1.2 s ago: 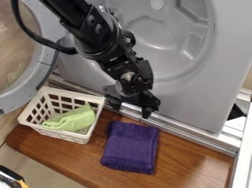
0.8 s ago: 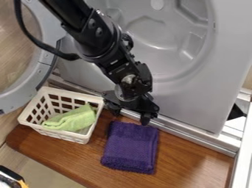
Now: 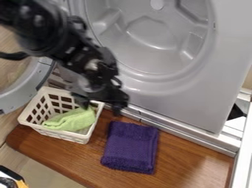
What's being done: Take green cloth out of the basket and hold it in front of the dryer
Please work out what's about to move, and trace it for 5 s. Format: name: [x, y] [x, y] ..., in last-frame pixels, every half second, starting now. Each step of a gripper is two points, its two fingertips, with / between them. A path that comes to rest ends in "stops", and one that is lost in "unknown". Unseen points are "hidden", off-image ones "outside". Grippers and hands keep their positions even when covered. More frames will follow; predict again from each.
green cloth: [72, 119] [72, 120] [71, 122] [72, 123] [69, 123] [66, 120] [79, 117] [102, 115] [126, 99] [138, 76] [141, 66]
black robot gripper: [85, 109]/[117, 115] [62, 116]/[92, 123] [63, 125]/[88, 132] [72, 127]/[86, 132] [71, 126]/[78, 128] [63, 116]/[70, 117] [80, 109]/[88, 110] [102, 103]/[110, 104] [122, 85]/[131, 86] [135, 61]/[144, 61] [141, 46]/[149, 47]

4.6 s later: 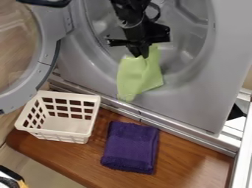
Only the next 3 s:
green cloth: [140, 73] [142, 64] [147, 53] [146, 55] [145, 55] [141, 57] [134, 62]
black robot gripper: [137, 57]/[146, 58] [143, 44]/[151, 45] [150, 37]/[157, 38] [140, 41]/[158, 43] [135, 42]/[160, 44] [129, 44]/[160, 46] [119, 48]/[151, 49]

